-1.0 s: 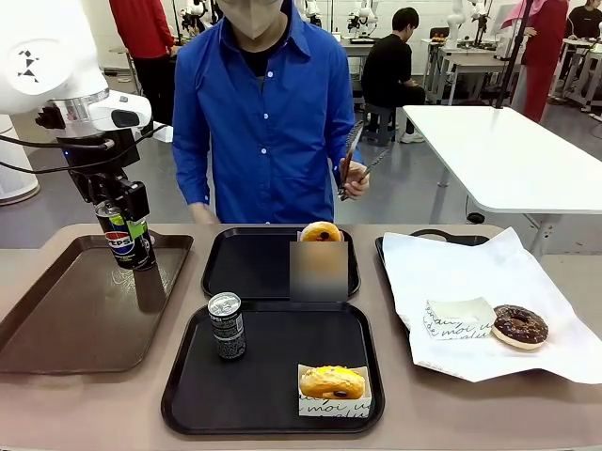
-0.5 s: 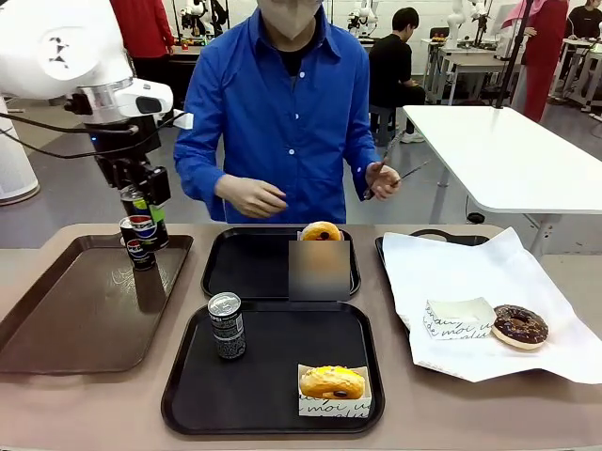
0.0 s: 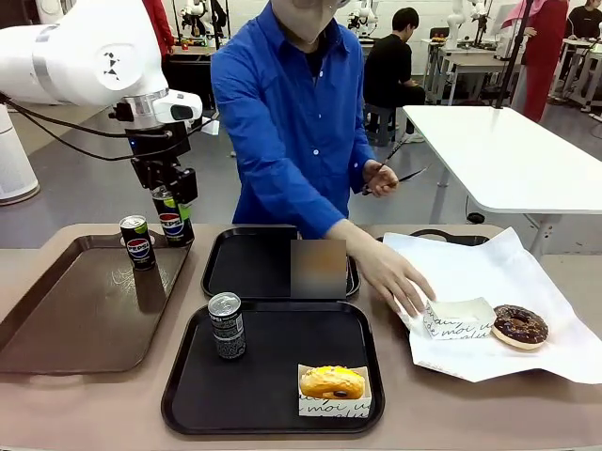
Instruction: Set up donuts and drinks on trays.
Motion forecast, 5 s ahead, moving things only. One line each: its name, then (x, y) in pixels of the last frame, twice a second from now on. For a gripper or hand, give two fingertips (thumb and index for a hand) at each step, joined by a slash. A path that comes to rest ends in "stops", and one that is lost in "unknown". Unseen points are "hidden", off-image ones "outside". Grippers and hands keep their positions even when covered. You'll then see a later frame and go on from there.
black Pepsi can: (173, 216) (70, 250) (39, 257) (70, 246) (122, 230) (174, 214) (192, 221) (199, 228) (177, 233) (147, 237) (118, 241)
white paper box with lettering: (459, 319) (431, 280) (337, 233) (256, 202) (263, 202) (269, 202) (281, 199) (287, 201) (299, 237) (312, 280) (326, 323)
chocolate sprinkle donut: (518, 326) (518, 326) (518, 326) (506, 311) (475, 274) (444, 237) (303, 181) (286, 188) (296, 225) (310, 270) (323, 314)
metal tongs: (390, 171) (400, 182) (442, 223) (472, 254) (451, 242) (431, 230) (340, 177) (339, 162) (348, 158) (356, 156) (363, 154)
hand on the left: (417, 286)/(435, 298) (401, 258)/(413, 272) (317, 215)/(320, 232) (242, 183)/(238, 202) (246, 183)/(244, 201) (251, 183)/(250, 201) (262, 183)/(264, 197) (266, 188)/(268, 200) (262, 191)/(265, 201) (257, 193)/(261, 202) (251, 196)/(256, 202)
hand on the right: (376, 166)/(387, 186) (383, 175)/(395, 191) (417, 211)/(435, 220) (444, 240)/(466, 243) (434, 231)/(453, 234) (424, 223)/(440, 225) (355, 170)/(351, 184) (354, 164)/(347, 178) stops
robot's left gripper: (186, 217)/(167, 209) (64, 263)/(51, 246) (55, 261)/(43, 242) (71, 251)/(59, 233) (137, 228)/(124, 215) (186, 216)/(171, 205) (204, 221)/(189, 211) (211, 232)/(196, 222) (169, 245)/(153, 235) (103, 251)/(86, 239) (118, 249)/(102, 236)

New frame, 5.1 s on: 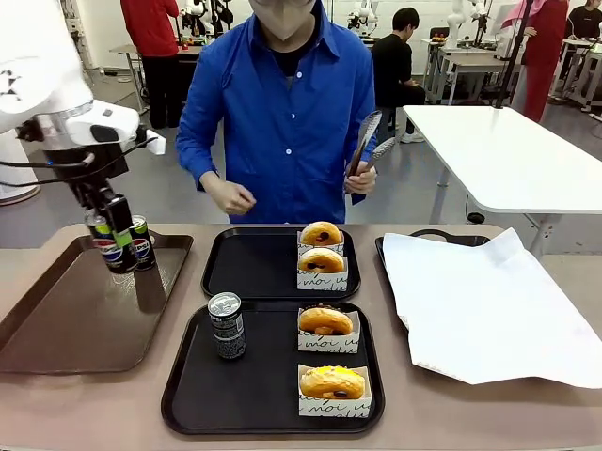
black Pepsi can: (112, 241) (166, 227) (212, 220) (222, 238) stops
metal tongs: (365, 153) (350, 146) (338, 141) (344, 145) (357, 150) (363, 153) stops
hand on the right: (354, 165)/(351, 179) (341, 161)/(336, 173) (330, 157)/(325, 169) (336, 159)/(330, 172) (348, 163)/(342, 176) (353, 165)/(348, 179) stops
robot's left gripper: (125, 243)/(109, 230) (195, 209)/(179, 197) (223, 224)/(207, 214) (235, 245)/(219, 235) (240, 242)/(218, 228) (237, 224)/(209, 208) (208, 235)/(176, 218) (190, 245)/(158, 229) (196, 243)/(163, 226) (196, 243)/(163, 227) (173, 187)/(145, 197)

